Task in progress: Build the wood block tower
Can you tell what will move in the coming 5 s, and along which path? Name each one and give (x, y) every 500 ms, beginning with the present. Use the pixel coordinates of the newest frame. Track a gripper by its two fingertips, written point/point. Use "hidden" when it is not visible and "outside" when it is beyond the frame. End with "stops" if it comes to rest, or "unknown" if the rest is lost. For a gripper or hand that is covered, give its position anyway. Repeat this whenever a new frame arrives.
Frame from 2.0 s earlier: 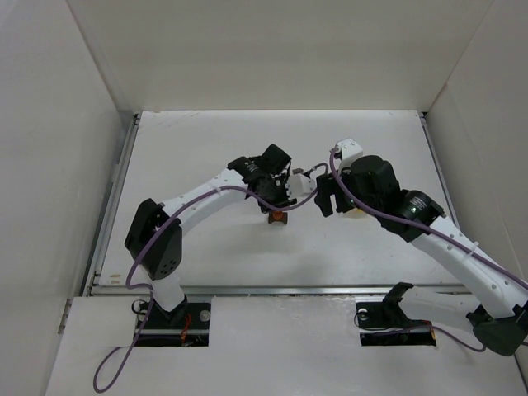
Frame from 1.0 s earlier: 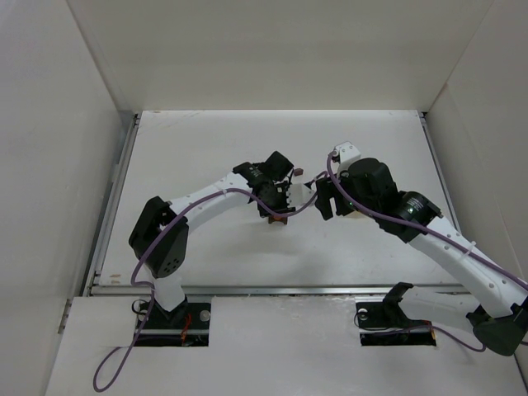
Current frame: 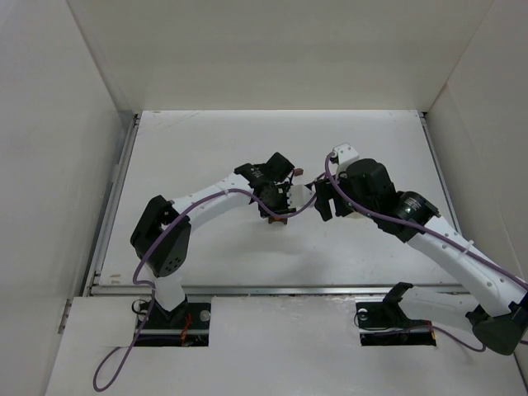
robot's left gripper: (274, 207)/(275, 215) (274, 206)/(275, 215) (274, 205)/(275, 216) (272, 206)/(273, 217) (272, 204)/(272, 215) (271, 205)/(272, 220) (264, 188)/(268, 211) (231, 190)/(244, 208) (224, 183)/(239, 199) stops
robot's right gripper: (315, 203)/(338, 192) (315, 203)/(338, 192) (315, 203)/(338, 192) (316, 204)/(338, 193) (316, 204)/(338, 193) (315, 204)/(337, 193) (309, 153)/(335, 147) (295, 169)/(313, 166) (295, 174)/(310, 171) (295, 174)/(306, 171) (296, 173)/(303, 171)

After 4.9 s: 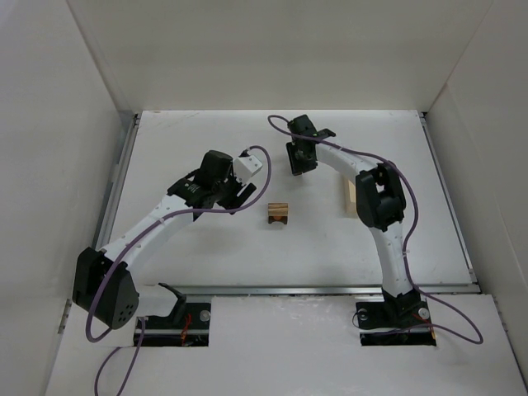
dark red triangular roof block: (298, 172) hidden (302, 132) (299, 145) (282, 153) (277, 155) (274, 161) (274, 162) (271, 166) (271, 169) (276, 158)
robot's left gripper: (224, 185)/(239, 201) (220, 183)/(235, 198) (217, 121)/(229, 140) (254, 140)/(262, 145) (268, 156)/(274, 159) (272, 155)/(275, 161) (271, 155)/(273, 159) (272, 156)/(273, 159) (270, 159)/(270, 163) (266, 168)/(267, 172) (276, 168)/(275, 179)
robot's right gripper: (296, 173)/(303, 172) (292, 163)/(299, 162) (306, 132)/(309, 135) (305, 148)/(306, 152) (284, 156)/(285, 160) (282, 155)/(283, 159) (276, 160)/(277, 164) (275, 161)/(277, 165) (274, 163)/(275, 167) (270, 163)/(275, 174) (303, 149)/(313, 160)

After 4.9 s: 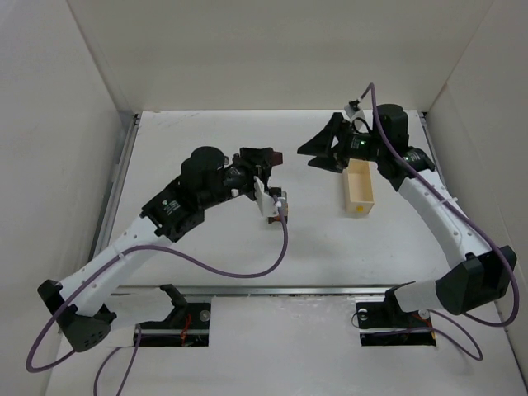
robot's left gripper: (273, 155)/(273, 165) (272, 209)/(270, 219) (277, 200)/(277, 209) stops
robot's right gripper: (298, 150)/(307, 162) (322, 146)/(332, 157) (327, 151)/(338, 161) (335, 150)/(347, 161) (336, 152)/(348, 163) (336, 154)/(349, 164) stops

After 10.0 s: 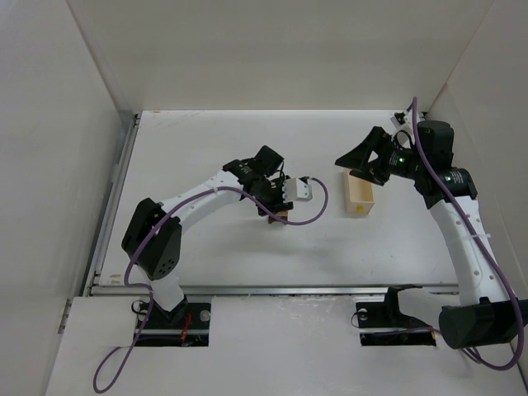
robot's left gripper: (276, 202)/(276, 213) (268, 190)/(269, 204) (237, 197)/(246, 209) (225, 190)/(239, 201) (220, 187)/(236, 197) (218, 186)/(234, 196) (217, 186)/(234, 196) (217, 186)/(234, 196) (225, 189)/(240, 200) (252, 198)/(264, 210) (256, 194)/(269, 206)
robot's right gripper: (337, 161)/(350, 170) (338, 163)/(353, 173) (320, 184)/(341, 192) (298, 194)/(321, 198) (287, 200)/(310, 203) (287, 200)/(310, 203) (287, 201)/(310, 204) (285, 204)/(308, 206) (288, 201)/(311, 204) (297, 196)/(321, 200) (302, 197)/(326, 202)

